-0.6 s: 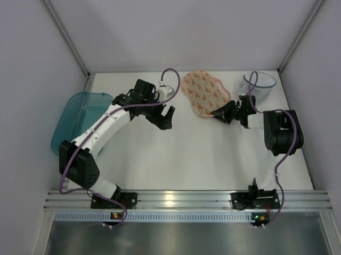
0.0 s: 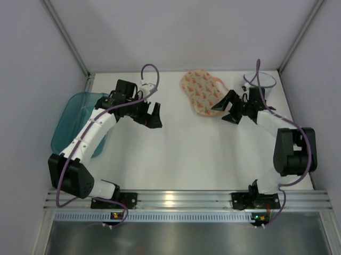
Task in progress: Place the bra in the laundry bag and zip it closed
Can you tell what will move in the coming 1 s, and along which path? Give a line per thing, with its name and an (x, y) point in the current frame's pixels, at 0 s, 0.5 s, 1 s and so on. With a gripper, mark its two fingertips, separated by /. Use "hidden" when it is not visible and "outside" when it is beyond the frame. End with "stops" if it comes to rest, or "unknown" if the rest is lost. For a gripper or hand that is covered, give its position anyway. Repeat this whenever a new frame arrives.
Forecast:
robot's left gripper: (148, 119)/(161, 126) (138, 127)/(152, 135) (127, 131)/(143, 140)
robot's right gripper: (212, 108)/(222, 118) (229, 133)/(244, 126) (238, 143)/(253, 130)

